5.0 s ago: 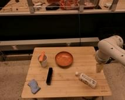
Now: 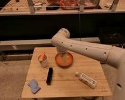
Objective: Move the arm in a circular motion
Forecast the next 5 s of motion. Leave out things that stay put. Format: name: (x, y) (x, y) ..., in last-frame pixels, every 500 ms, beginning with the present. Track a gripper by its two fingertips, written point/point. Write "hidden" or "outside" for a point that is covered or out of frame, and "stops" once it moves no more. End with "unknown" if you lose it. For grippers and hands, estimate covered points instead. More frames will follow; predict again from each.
robot's right gripper: (65, 63)/(60, 52) (68, 61)/(64, 50) (70, 61)/(66, 49) (73, 63)/(68, 51) (76, 65)/(72, 53) (80, 68)/(77, 56) (85, 70)/(81, 57) (83, 72)/(80, 59) (81, 73)/(77, 60) (77, 73)/(73, 60) (73, 71)/(69, 58)

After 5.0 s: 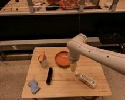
robot's right gripper: (73, 71)/(69, 58) (70, 69)/(66, 56) (67, 66)/(64, 54) (70, 64)/(67, 52) (73, 65)/(71, 53) (76, 67)/(74, 55) (80, 70)/(79, 57) (81, 71)/(79, 58) (81, 72)/(79, 59) (79, 72)/(77, 59) (78, 71)/(76, 58)

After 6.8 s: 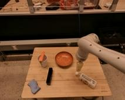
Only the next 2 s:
robot's right gripper: (78, 71)/(76, 58) (67, 68)/(64, 56) (61, 63)/(57, 52) (67, 60)/(65, 50) (79, 60)/(78, 50)

